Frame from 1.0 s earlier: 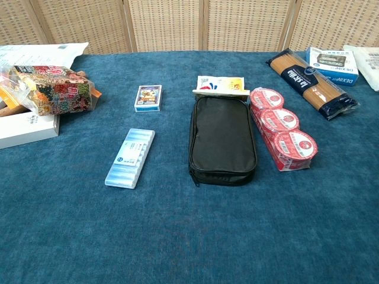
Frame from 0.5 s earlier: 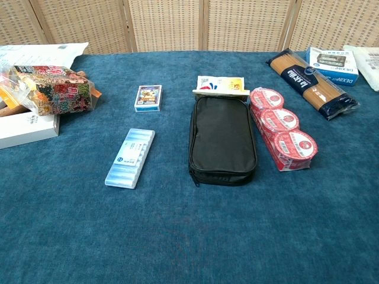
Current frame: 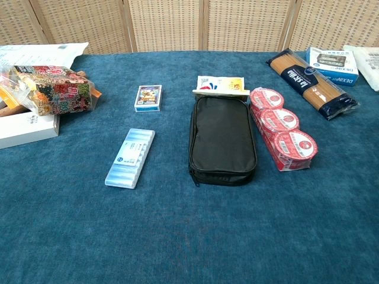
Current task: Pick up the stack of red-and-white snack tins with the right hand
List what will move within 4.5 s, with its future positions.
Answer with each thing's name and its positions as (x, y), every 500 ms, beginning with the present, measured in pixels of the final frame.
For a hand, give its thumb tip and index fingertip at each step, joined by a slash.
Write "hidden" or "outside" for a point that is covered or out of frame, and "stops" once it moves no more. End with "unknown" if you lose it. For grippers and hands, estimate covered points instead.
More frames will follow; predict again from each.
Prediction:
red-and-white snack tin pack: (281, 128) (281, 128) (281, 128) (283, 126) (293, 118) (293, 118) (294, 120) (295, 113) (284, 57) (278, 15)
right robot hand: outside (327, 147)/(314, 80) (279, 154)/(270, 95) (277, 151)/(271, 95) (309, 137)/(304, 83) (286, 142)/(282, 93) (282, 137)/(277, 94) (285, 123)/(278, 84) (273, 69)/(267, 26) outside

